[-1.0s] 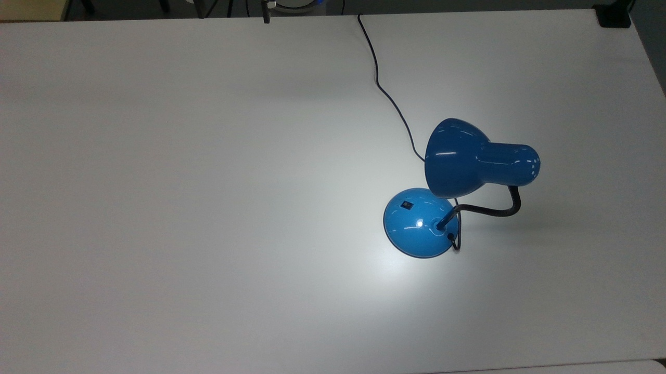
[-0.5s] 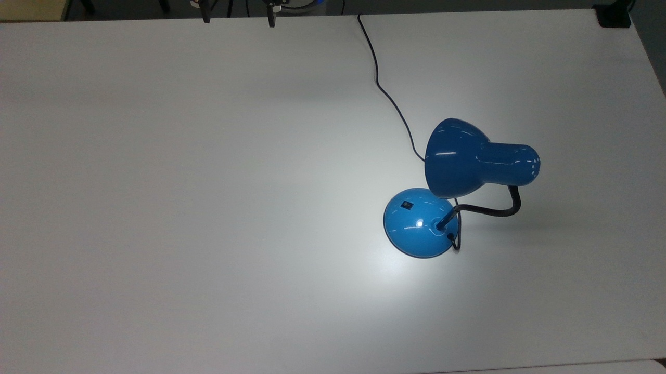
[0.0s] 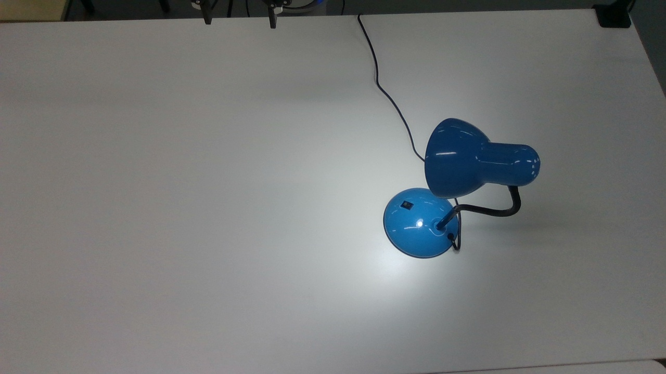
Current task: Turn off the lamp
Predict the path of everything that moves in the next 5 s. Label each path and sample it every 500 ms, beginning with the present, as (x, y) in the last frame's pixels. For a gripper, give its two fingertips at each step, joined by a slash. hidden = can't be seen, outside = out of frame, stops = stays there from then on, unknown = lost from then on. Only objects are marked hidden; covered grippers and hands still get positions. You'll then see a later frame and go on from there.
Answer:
gripper: (213, 20)/(271, 24) (215, 28)/(272, 25) (243, 60)/(294, 47) (308, 111)/(327, 106) (365, 159)/(365, 159) (388, 185)/(389, 185) (397, 195)/(397, 195) (406, 202)/(407, 202) stops

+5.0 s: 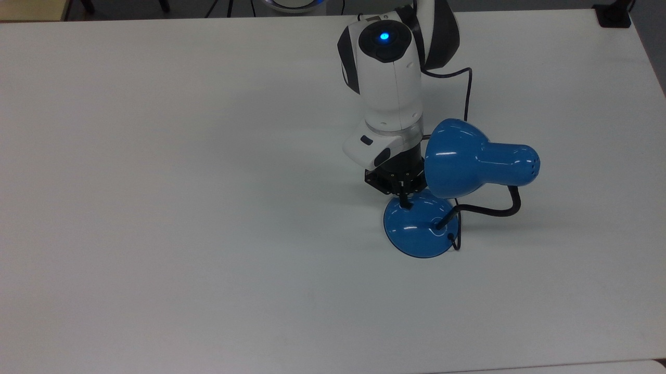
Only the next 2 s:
gripper: (404, 203)/(405, 203) (393, 190)/(394, 190) (366, 140)/(368, 139) (267, 45)/(311, 45) (223, 23)/(280, 25)

